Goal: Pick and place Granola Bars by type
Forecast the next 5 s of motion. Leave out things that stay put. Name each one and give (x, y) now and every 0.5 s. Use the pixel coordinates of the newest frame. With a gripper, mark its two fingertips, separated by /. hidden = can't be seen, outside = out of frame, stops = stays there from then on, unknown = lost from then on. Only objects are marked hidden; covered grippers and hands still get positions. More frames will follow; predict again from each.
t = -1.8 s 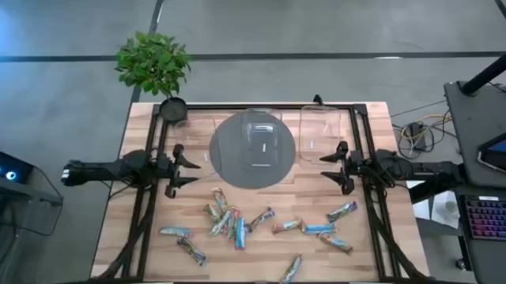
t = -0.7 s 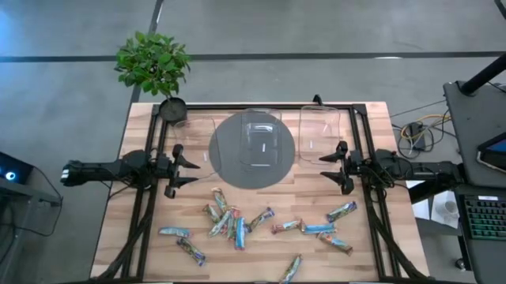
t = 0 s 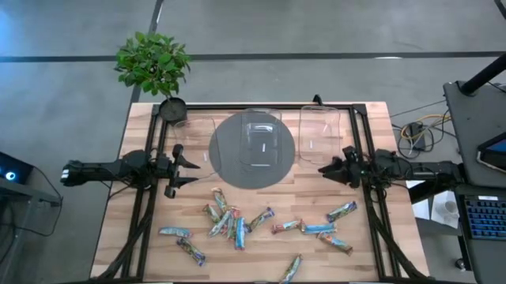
granola bar with purple ends: (342, 211) (342, 211) (342, 211) (342, 211) hidden (329, 200) (331, 150) (312, 133) (306, 132) stops
robot's right gripper: (322, 175)/(318, 171) (335, 170)/(326, 169) (343, 200)/(344, 191) (343, 213)/(339, 200) (341, 217)/(337, 205) (333, 209)/(334, 207) (330, 141)/(332, 140) (315, 132)/(323, 131) (312, 178)/(317, 169) (338, 235)/(342, 224) (332, 246)/(337, 235)

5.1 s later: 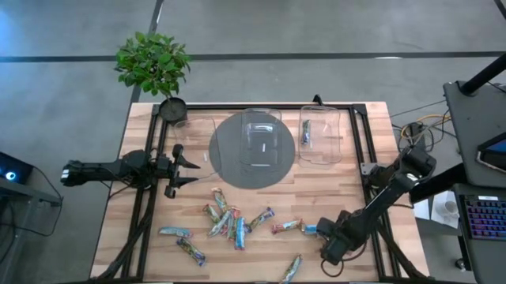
granola bar with orange ends: (335, 243) hidden (274, 129) (264, 133) (255, 137) stops
granola bar with pink ends: (221, 223) (221, 223) (221, 223) (221, 223) (221, 223) (221, 223) (221, 223) (221, 223) (221, 223) (214, 209) (205, 173)
granola bar with orange ends: (216, 219) (216, 219) (216, 219) (216, 219) (216, 219) (216, 219) (216, 219) (216, 219) (217, 219) (221, 232) (221, 235)
robot's left gripper: (201, 170)/(199, 179) (201, 170)/(199, 179) (201, 170)/(199, 179) (201, 172)/(199, 176) (199, 155)/(198, 157) (197, 173)/(197, 179) (202, 211)/(197, 219) (213, 214)/(209, 221) (212, 213)/(209, 220) (204, 223)/(204, 223) (195, 147)/(196, 147)
robot's right gripper: (332, 247)/(337, 236) (317, 232)/(318, 231) (270, 132)/(272, 132) (251, 144)/(259, 139) (297, 181)/(306, 172) (310, 201)/(319, 192) (312, 201)/(320, 191) (318, 202)/(324, 192) (318, 203)/(324, 193) (315, 195)/(321, 184) (310, 175)/(319, 166)

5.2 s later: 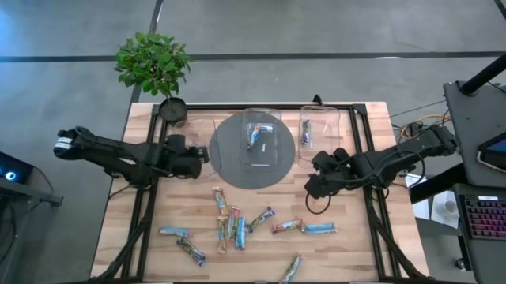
granola bar with pink ends: (176, 232) (176, 232) (176, 232) (176, 232) (177, 236) (178, 240) (179, 241) (178, 243) (178, 244) (179, 242) (185, 210)
robot's left gripper: (194, 149)/(198, 149) (213, 175)/(216, 182) (189, 221)/(189, 230) (173, 227)/(174, 235) (170, 223)/(171, 231) (176, 234)/(177, 242) (182, 237)/(183, 245) (173, 238)/(172, 247) (168, 240)/(167, 249) (168, 240)/(168, 247) (189, 226)/(190, 227)

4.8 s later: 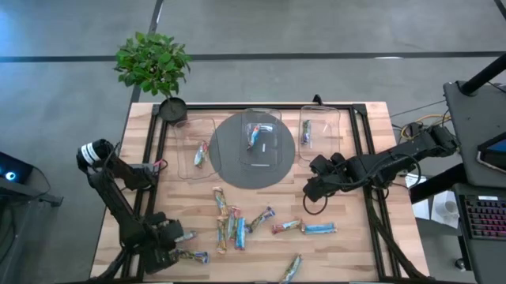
granola bar with pink ends: (182, 238) (190, 167) (196, 154) (206, 155) stops
blue granola bar with orange ends: (319, 229) (319, 229) (319, 229) (319, 229) (319, 229) (318, 229) (313, 222) (293, 192) (269, 164) (256, 148) (259, 151)
robot's left gripper: (174, 242)/(174, 243) (198, 174)/(199, 174) (195, 162)/(196, 162) (200, 153)/(205, 153) (208, 168)/(212, 171) (209, 184)/(213, 188) (210, 185)/(214, 189) (210, 185)/(214, 189) (211, 186)/(215, 190) (211, 187)/(215, 191) (202, 213)/(203, 220)
robot's right gripper: (309, 179)/(317, 171) (307, 178)/(315, 169) (307, 178)/(314, 169) (306, 178)/(314, 169) (314, 215)/(314, 204) (322, 234)/(321, 222) (315, 224)/(316, 217) (283, 185)/(285, 183) (261, 142)/(266, 143) (259, 133)/(265, 130) (281, 151)/(284, 140)

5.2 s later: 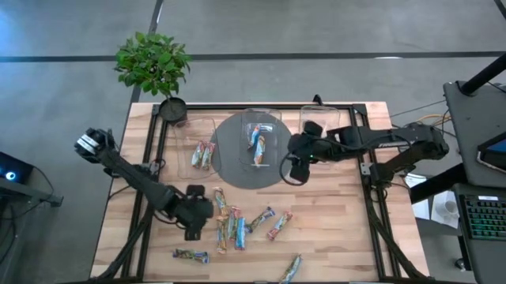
granola bar with orange ends: (221, 202) (221, 202) hidden hidden hidden (235, 184) (250, 142) (261, 140) stops
robot's left gripper: (208, 212)/(208, 220) (218, 202)/(215, 208) (222, 199)/(218, 204) (223, 200)/(219, 205) (216, 203)/(215, 205) (238, 183)/(238, 183) (254, 125)/(254, 125) (257, 133)/(262, 133) (232, 190)/(233, 197) (200, 248)/(199, 257) (191, 255)/(191, 265)
robot's right gripper: (288, 158)/(292, 147) (298, 174)/(302, 163) (299, 182)/(304, 171) (300, 182)/(305, 171) (301, 182)/(306, 171) (300, 176)/(306, 165) (300, 155)/(310, 150) (301, 156)/(310, 150) (303, 178)/(307, 167) (305, 194)/(307, 183) (303, 195)/(305, 184)

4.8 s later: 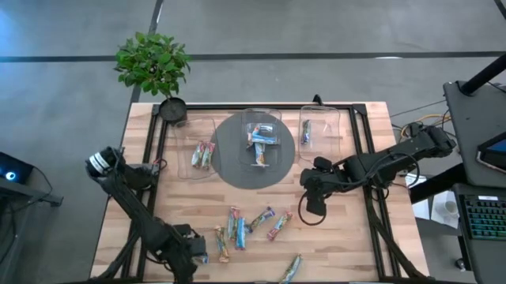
granola bar with purple ends: (191, 256) (191, 256) (191, 256) (193, 252) (197, 246) (209, 222) (237, 190) (253, 184) (259, 179) stops
robot's left gripper: (190, 257)/(191, 266) (192, 252)/(192, 262) (182, 251)/(182, 260) (183, 251)/(183, 260) (186, 248)/(186, 253) (202, 217)/(203, 219) (234, 183)/(234, 185) (251, 182)/(252, 184) (255, 177)/(256, 180) stops
robot's right gripper: (304, 195)/(306, 184) (303, 195)/(306, 184) (303, 195)/(306, 184) (302, 193)/(305, 182) (300, 192)/(304, 182) (279, 191)/(284, 183) (269, 187)/(273, 180) (262, 181)/(268, 172) (263, 182)/(271, 172) (265, 180)/(270, 173) (267, 179)/(270, 175)

